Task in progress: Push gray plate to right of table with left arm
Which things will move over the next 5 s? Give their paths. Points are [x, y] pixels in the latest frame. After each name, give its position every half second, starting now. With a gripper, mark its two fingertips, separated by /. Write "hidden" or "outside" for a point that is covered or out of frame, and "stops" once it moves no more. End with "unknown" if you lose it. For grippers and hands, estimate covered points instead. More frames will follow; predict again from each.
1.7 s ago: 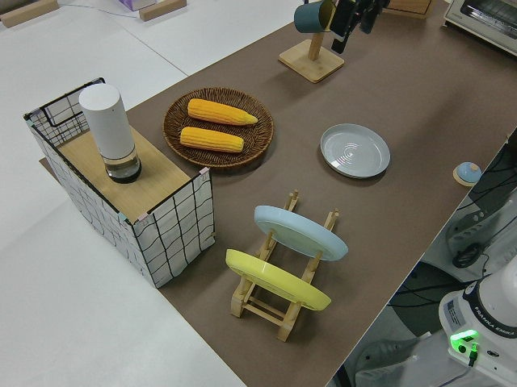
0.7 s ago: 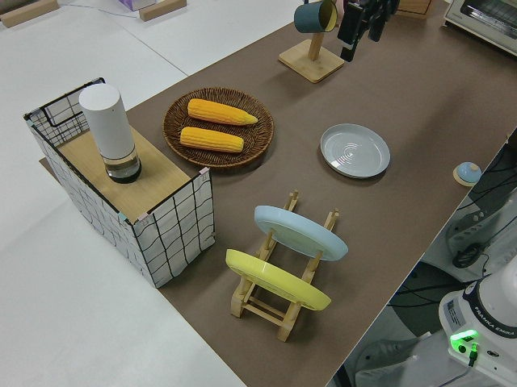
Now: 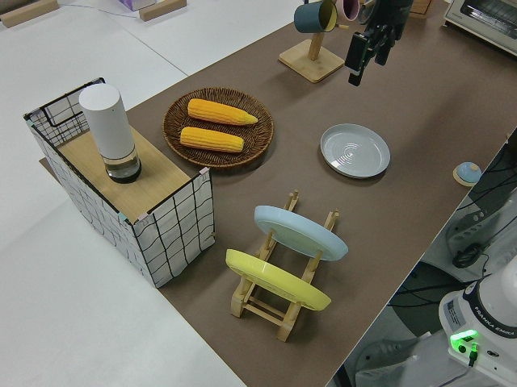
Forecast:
robot's left gripper: [376, 64]/[353, 83] [373, 83]/[350, 103] [368, 100]/[347, 119] [363, 115]/[342, 134] [360, 122]/[340, 142] [354, 138]/[334, 157] [351, 151]/[332, 170] [349, 157]/[330, 176] [347, 160]/[330, 177] [340, 169]/[335, 174] [337, 170]/[337, 170]

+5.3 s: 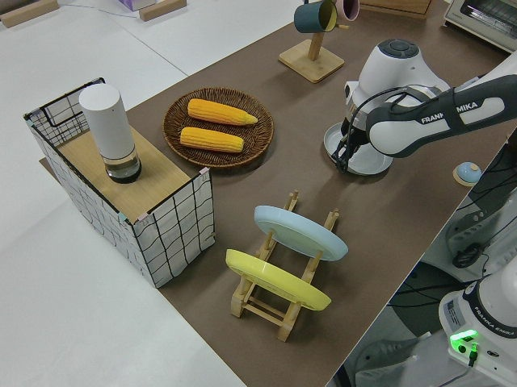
gray plate: [359, 148] [371, 137] [381, 127] [389, 119] [397, 111] [400, 102] [404, 93] [413, 85] [420, 82] [428, 79] [435, 76]
robot's left gripper: [339, 167]/[339, 167] [355, 155]/[354, 155] [367, 145]/[367, 145] [376, 136]/[376, 136] [384, 129]/[384, 129] [388, 121]/[388, 121] [393, 111]/[393, 111] [404, 103]/[404, 103] [417, 99]/[416, 99] [425, 95]/[425, 95] [427, 94]/[426, 95]

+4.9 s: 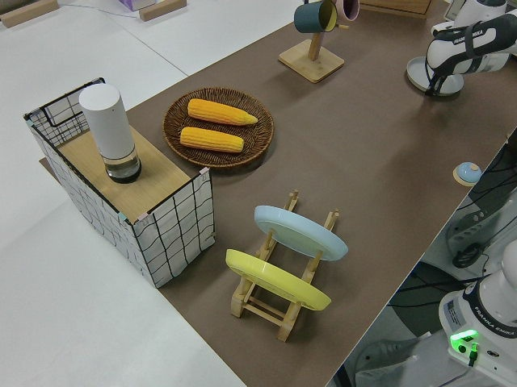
robot's left gripper: [427, 94]/[427, 94] [428, 86]/[424, 99] [427, 80]/[419, 100] [424, 78]/[416, 97] [419, 75]/[410, 94] [413, 77]/[401, 93] [406, 75]/[392, 91] [401, 71]/[385, 87] [389, 72]/[371, 89] [372, 79]/[350, 97] [350, 93]/[324, 112]

